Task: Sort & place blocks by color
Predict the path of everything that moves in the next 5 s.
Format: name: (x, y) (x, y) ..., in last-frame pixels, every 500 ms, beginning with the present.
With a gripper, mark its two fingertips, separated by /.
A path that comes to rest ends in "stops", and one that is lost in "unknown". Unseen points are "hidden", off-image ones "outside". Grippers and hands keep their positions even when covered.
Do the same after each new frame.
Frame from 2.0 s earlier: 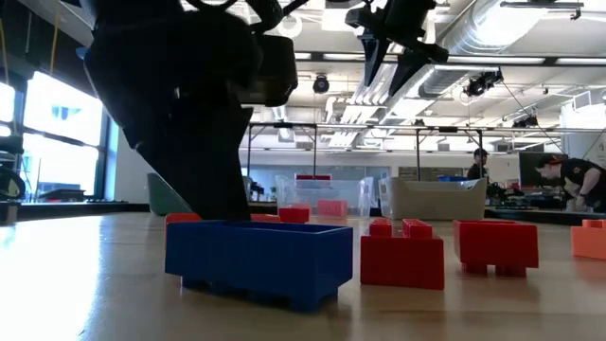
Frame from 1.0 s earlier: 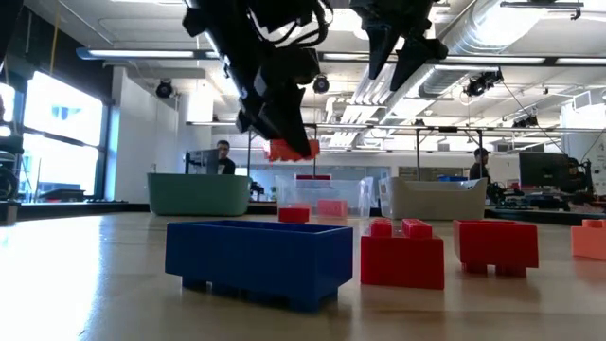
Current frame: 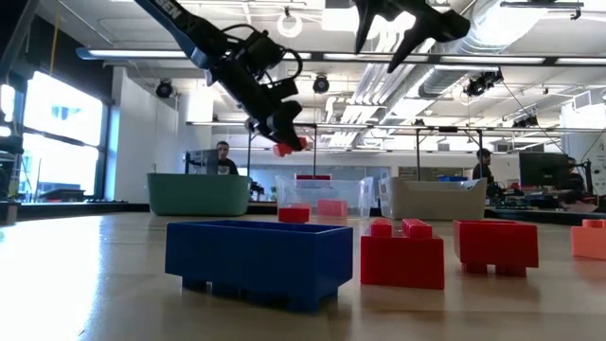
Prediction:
orange brick: (290, 146) (310, 172) (331, 198) (339, 208) stops
small red brick: (496, 246) (496, 246) (496, 246) (496, 246) (496, 246) (504, 245) (513, 245) (495, 230) (445, 189) (384, 151) (331, 126)
robot's left gripper: (296, 147)/(301, 148) (294, 155)/(300, 156) (301, 152)/(307, 152) (295, 140)/(301, 139) (274, 94)/(278, 88) (265, 79)/(268, 71) (263, 80)/(266, 74) (263, 80)/(266, 76) (267, 77)/(270, 73) (264, 78)/(270, 76) (257, 86)/(263, 81)
robot's right gripper: (359, 58)/(388, 73) (349, 73)/(390, 91) (376, 76)/(430, 94) (414, 76)/(488, 90) (449, 134)/(537, 146) (461, 210)/(551, 219) (447, 220)/(534, 229) (483, 232)/(566, 235) (472, 228)/(517, 232) (348, 141)/(374, 149) (322, 128)/(338, 134)

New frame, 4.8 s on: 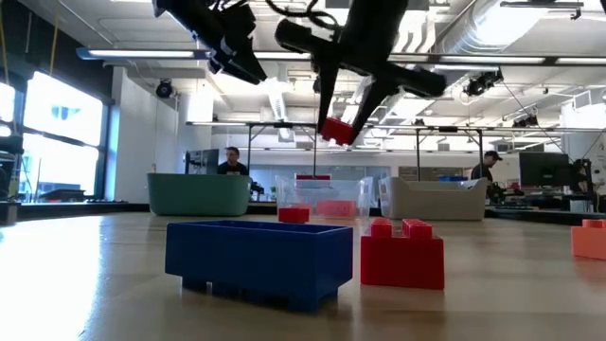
small red brick: (337, 131) (323, 118) (304, 105) (294, 89) (283, 60) (279, 49) (280, 44) (280, 41) (280, 35) (281, 33) (276, 39)
robot's left gripper: (260, 83)/(266, 79) (254, 89)/(261, 80) (256, 85)/(262, 71) (251, 89)/(258, 75) (258, 71)/(261, 54) (267, 73)/(266, 67) (275, 60)/(274, 54) (280, 48)/(279, 41) (284, 38)/(284, 32) stops
robot's right gripper: (325, 133)/(344, 139) (313, 118)/(324, 124) (295, 102)/(300, 110) (286, 85)/(290, 92) (278, 51)/(280, 62) (276, 43)/(277, 56) (276, 37)/(277, 51) (275, 30)/(276, 43) (275, 28)/(276, 42) (275, 25)/(275, 43) (277, 25)/(279, 51)

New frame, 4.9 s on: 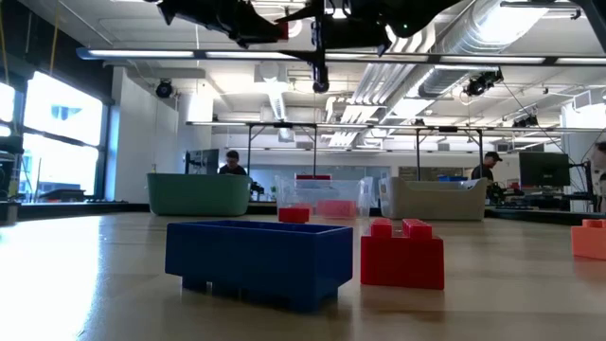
small red brick: (282, 30) (250, 72) (223, 114) (219, 152) hidden hidden hidden hidden hidden hidden hidden
orange brick: (597, 240) (597, 240) (597, 240) (597, 240) (597, 240) (597, 240) (597, 240) (597, 240) (602, 241) (603, 237) (419, 152)
robot's left gripper: (285, 37)/(284, 34) (262, 75)/(263, 75) (219, 115)/(223, 114) (214, 155)/(218, 154) (206, 174)/(211, 175) (206, 171)/(215, 172) (225, 149)/(233, 147) (235, 128)/(241, 119) (238, 122)/(242, 110) (240, 123)/(242, 113) (252, 119)/(254, 111)
robot's right gripper: (275, 25)/(277, 51) (282, 29)/(284, 54) (280, 69)/(290, 95) (315, 108)/(337, 127) (361, 101)/(392, 117) (457, 74)/(491, 91) (573, 94)/(604, 106) outside outside outside (409, 154)/(428, 164)

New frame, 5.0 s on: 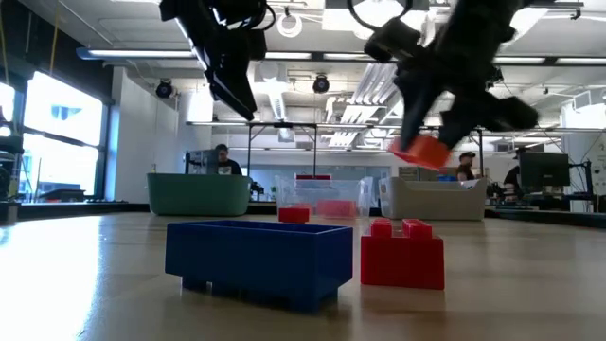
orange brick: (419, 152) (330, 119) (333, 109) (337, 111) (338, 137) (336, 168) (335, 187) (334, 206) stops
robot's left gripper: (252, 119)/(254, 111) (262, 114)/(263, 107) (261, 114)/(263, 107) (265, 112)/(268, 104) (270, 108)/(275, 100) (270, 109)/(274, 100) (269, 109)/(274, 100) (267, 110)/(273, 103) (278, 97)/(274, 87) (277, 75)/(263, 54) (279, 67)/(249, 35)
robot's right gripper: (409, 154)/(428, 164) (321, 118)/(331, 128) (326, 112)/(333, 120) (333, 105)/(340, 110) (331, 140)/(338, 144) (332, 170)/(340, 174) (332, 173)/(344, 178) (321, 149)/(334, 155) (327, 112)/(340, 116) (331, 102)/(343, 106) (331, 102)/(343, 107)

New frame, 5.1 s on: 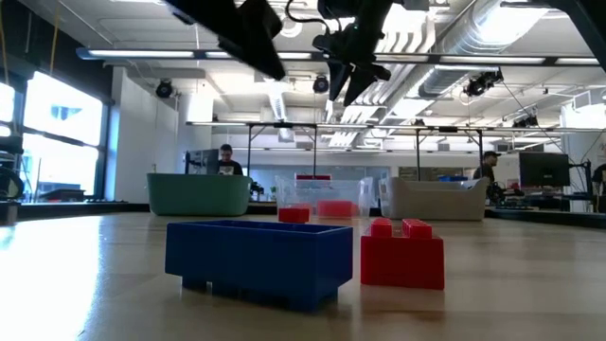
blue brick: (259, 262) (259, 262) (259, 262) (259, 262) (294, 246) (299, 182) (306, 135) (315, 115) (325, 96) (331, 85) (335, 90)
long red brick: (401, 256) (401, 256) (401, 256) (401, 256) (405, 246) (410, 246) stops
robot's left gripper: (280, 74)/(248, 45) (277, 130)/(220, 101) (265, 198)/(176, 188) (281, 251)/(215, 276) (284, 250)/(263, 256) (279, 185)/(265, 187) (300, 134)/(296, 136) (309, 113)/(308, 115) (319, 99)/(319, 102) (323, 87)/(324, 90) (322, 88)/(324, 93)
robot's right gripper: (333, 103)/(345, 107) (337, 104)/(349, 109) (340, 106)/(352, 110) (340, 106)/(352, 110) (342, 107)/(354, 110) (346, 110)/(358, 115) (337, 95)/(348, 108) (325, 77)/(334, 93) (322, 81)/(332, 96) (325, 83)/(335, 97) (328, 89)/(332, 95)

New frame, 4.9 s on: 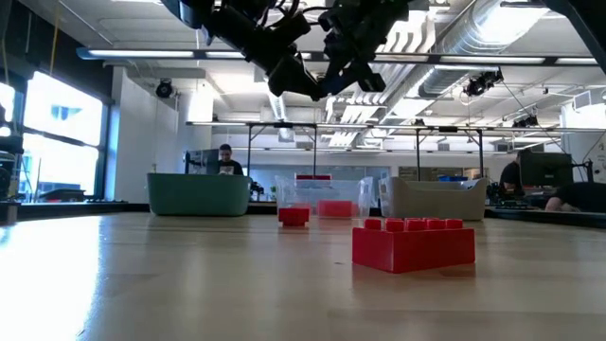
blue brick: (331, 84) (351, 112) (397, 144) (415, 169) hidden hidden hidden hidden hidden hidden hidden
robot's left gripper: (323, 87)/(324, 91) (319, 86)/(323, 93) (315, 90)/(320, 96) (303, 103)/(311, 107) (295, 117)/(303, 118) (287, 129)/(298, 125) (286, 133)/(299, 124) (287, 148)/(306, 137) (285, 161)/(309, 152) (283, 191)/(309, 185) (284, 213)/(310, 209)
robot's right gripper: (328, 87)/(332, 93) (353, 109)/(358, 112) (407, 133)/(411, 132) (415, 171)/(419, 171) (413, 171)/(424, 171) (410, 141)/(423, 143) (400, 128)/(415, 130) (401, 127)/(414, 130) (397, 127)/(407, 130) stops

